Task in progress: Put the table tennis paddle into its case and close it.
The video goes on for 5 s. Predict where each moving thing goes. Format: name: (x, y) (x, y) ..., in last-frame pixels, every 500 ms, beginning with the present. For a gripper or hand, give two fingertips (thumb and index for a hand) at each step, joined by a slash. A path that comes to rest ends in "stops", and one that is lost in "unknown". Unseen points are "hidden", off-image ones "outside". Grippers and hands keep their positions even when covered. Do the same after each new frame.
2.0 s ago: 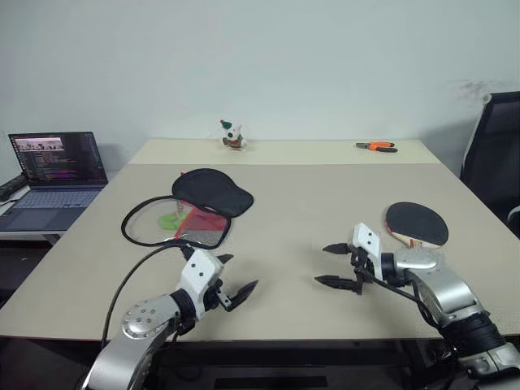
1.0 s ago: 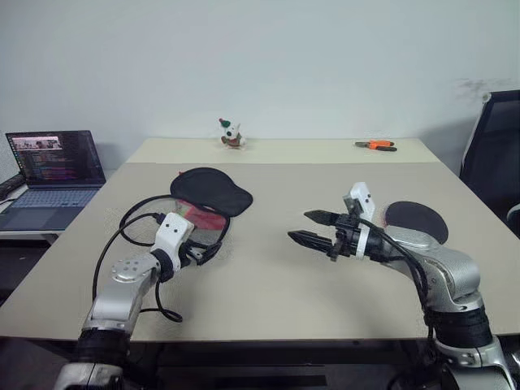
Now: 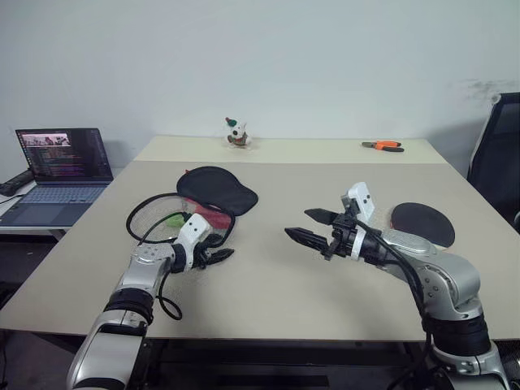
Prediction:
black and red paddle case: (196, 206) (195, 208) (271, 241) (272, 246) (270, 244) (271, 244) (270, 244) (267, 244) (274, 239) (283, 233) (292, 228)
table tennis paddle: (422, 234) (421, 232) (424, 234) (417, 231) stops
green zipper charm: (176, 219) (172, 220) (230, 212) (235, 214) (234, 214) (235, 214) (233, 214) (232, 215) (237, 214) (244, 212) (254, 210)
left gripper: (223, 236)/(235, 250) (223, 241)/(226, 243) (264, 288)/(266, 291) (251, 289)/(254, 304) (240, 265)/(249, 293) (221, 234)/(239, 254) (222, 236)/(237, 258) (214, 221)/(232, 240) (216, 217)/(233, 237) (219, 213)/(235, 233) (221, 209)/(237, 231)
right gripper: (304, 211)/(284, 229) (318, 201)/(297, 214) (342, 200)/(322, 213) (337, 205)/(316, 217) (326, 208)/(312, 219) (325, 213)/(327, 222) (326, 225)/(327, 230) (299, 232)/(303, 238) (310, 227)/(312, 234) (325, 220)/(324, 228) (338, 213)/(335, 224)

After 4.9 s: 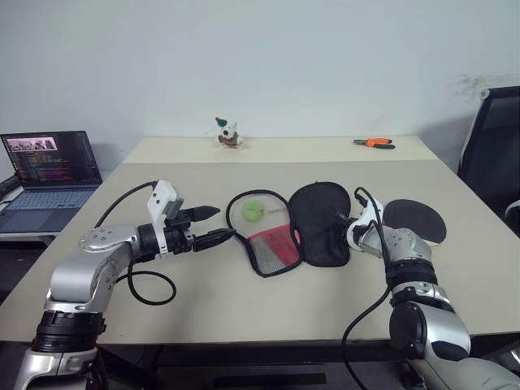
table tennis paddle: (415, 229) (415, 229) (418, 231) (416, 229) (413, 228) (408, 226) (407, 221) (380, 215) (355, 214) (329, 212) (323, 213)
left gripper: (221, 210)/(236, 231) (223, 208)/(238, 230) (227, 209)/(242, 230) (263, 207)/(274, 233) (282, 207)/(290, 235) (283, 206)/(291, 235) (276, 208)/(284, 235) (263, 211)/(273, 236) (257, 213)/(269, 237) (250, 215)/(264, 239) (248, 215)/(262, 238)
right gripper: (337, 214)/(335, 224) (341, 212)/(338, 223) (334, 208)/(338, 221) (377, 212)/(402, 220) (398, 229)/(425, 230) (403, 236)/(417, 235) (404, 234)/(414, 233) (379, 229)/(389, 228) (354, 228)/(363, 227) (328, 227)/(338, 226) (310, 227)/(337, 225)

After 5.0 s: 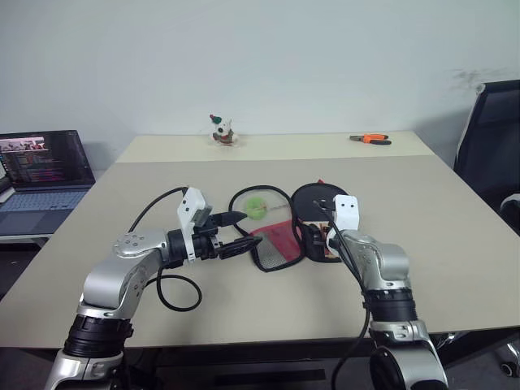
black and red paddle case: (292, 225) (294, 225) (297, 225) (299, 223) (320, 214) (326, 214) (326, 217) (321, 219) (313, 218) (283, 233) (279, 270)
table tennis paddle: (323, 213) (324, 214) (326, 214) (329, 214) (327, 214) (327, 214) (327, 214) (321, 214) (313, 214) (283, 228) (279, 261)
green zipper charm: (255, 208) (257, 208) (259, 208) (262, 207) (261, 208) (261, 208) (261, 208) (256, 209) (249, 211) (236, 211) (240, 223)
left gripper: (248, 215)/(262, 238) (223, 221)/(238, 236) (227, 230)/(230, 234) (249, 224)/(250, 226) (311, 183)/(312, 186) (300, 187)/(302, 189) (270, 202)/(271, 205) (256, 207)/(257, 209) (251, 226)/(252, 228) (246, 258)/(246, 260) (243, 276)/(243, 278)
right gripper: (310, 227)/(337, 225) (320, 201)/(301, 217) (322, 210)/(309, 236) (329, 211)/(316, 240) (359, 204)/(338, 229) (354, 211)/(340, 229) (340, 222)/(336, 232) (330, 226)/(330, 233) (321, 227)/(322, 232) (293, 242)/(294, 246) (290, 278)/(291, 282)

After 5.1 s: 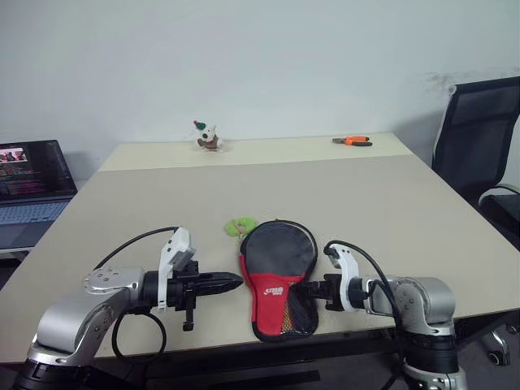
black and red paddle case: (279, 278) (281, 280) (282, 280) (284, 280) (287, 279) (289, 279) (290, 279) (290, 280) (291, 280) (294, 283) (296, 286)
table tennis paddle: (279, 269) (282, 271) (283, 271) (285, 271) (288, 270) (289, 270) (290, 270) (291, 271) (292, 272) (296, 275) (298, 278)
green zipper charm: (241, 227) (241, 227) (242, 227) (246, 227) (250, 226) (253, 224) (257, 218) (260, 210) (263, 202) hidden (324, 212)
left gripper: (243, 279)/(243, 281) (245, 279)/(245, 281) (241, 275)/(241, 278) (228, 248)/(233, 252) (234, 232)/(246, 240) (245, 221)/(259, 228) (249, 215)/(260, 222) (253, 208)/(261, 213) (258, 202)/(261, 205) (286, 207)/(289, 209) (319, 214)/(322, 217)
right gripper: (291, 286)/(292, 290) (292, 288)/(293, 292) (320, 275)/(298, 288) (277, 257)/(262, 280) (279, 257)/(262, 278) (284, 254)/(264, 273) (286, 255)/(266, 275) (288, 257)/(269, 278) (290, 258)/(271, 281) (293, 269)/(275, 294) (294, 275)/(275, 298)

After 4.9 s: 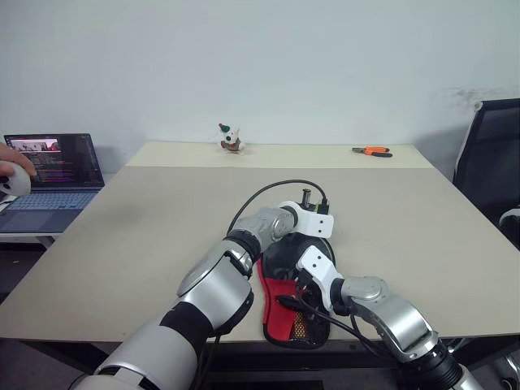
green zipper charm: (322, 211) (332, 214) (316, 215) (302, 221) (308, 220) (308, 220) (307, 219) (304, 219) (304, 219) (304, 216) (303, 212)
left gripper: (317, 214)/(319, 217) (328, 216)/(331, 219) (310, 207)/(319, 214) (284, 175)/(301, 199) (267, 206)/(284, 229) (268, 219)/(285, 241) (273, 227)/(290, 249) (271, 236)/(288, 259) (269, 243)/(287, 267) (268, 244)/(286, 269) (285, 240)/(301, 264)
right gripper: (294, 275)/(275, 298) (292, 275)/(275, 299) (286, 276)/(267, 298) (288, 268)/(268, 291) (338, 235)/(321, 255) (344, 227)/(329, 245) (346, 223)/(334, 239) (323, 219)/(313, 234) (304, 219)/(299, 227) (304, 219)/(301, 223) (305, 215)/(303, 219)
human hand: (11, 171)/(35, 174) (2, 202)/(37, 200) outside outside outside outside outside outside outside outside outside

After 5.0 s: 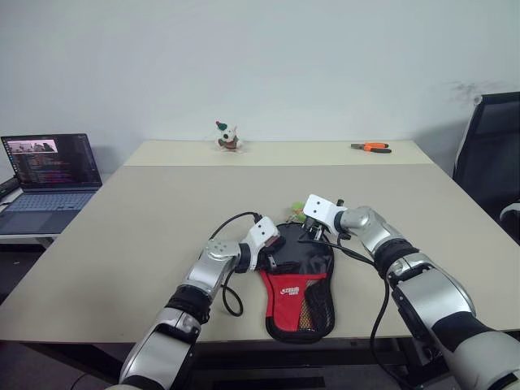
black and red paddle case: (297, 280) (300, 280) (306, 281) (311, 283) (315, 283) (318, 284) (318, 285) (319, 286) (322, 287) (324, 288) (327, 289)
table tennis paddle: (298, 271) (301, 272) (307, 273) (312, 275) (317, 275) (319, 276) (320, 276) (321, 277) (324, 279) (325, 280) (328, 281)
green zipper charm: (303, 212) (328, 223) (357, 253) (374, 301) (368, 315) (371, 319) (374, 324) (386, 337) (382, 358) (377, 380) (354, 386)
left gripper: (285, 240)/(301, 264) (288, 241)/(304, 266) (292, 242)/(308, 267) (297, 243)/(314, 267) (302, 243)/(318, 268) (305, 244)/(321, 270) (308, 247)/(321, 274) (311, 249)/(323, 277) (314, 251)/(326, 279) (317, 252)/(328, 280) (318, 251)/(331, 279)
right gripper: (305, 215)/(303, 219) (332, 224)/(331, 228) (363, 255)/(362, 259) (386, 318)/(386, 325) (385, 357)/(388, 377) (362, 302)/(363, 328) (378, 293)/(373, 315) (385, 321)/(383, 331) (381, 347)/(380, 353) (378, 372)/(377, 378) (369, 377)/(370, 387)

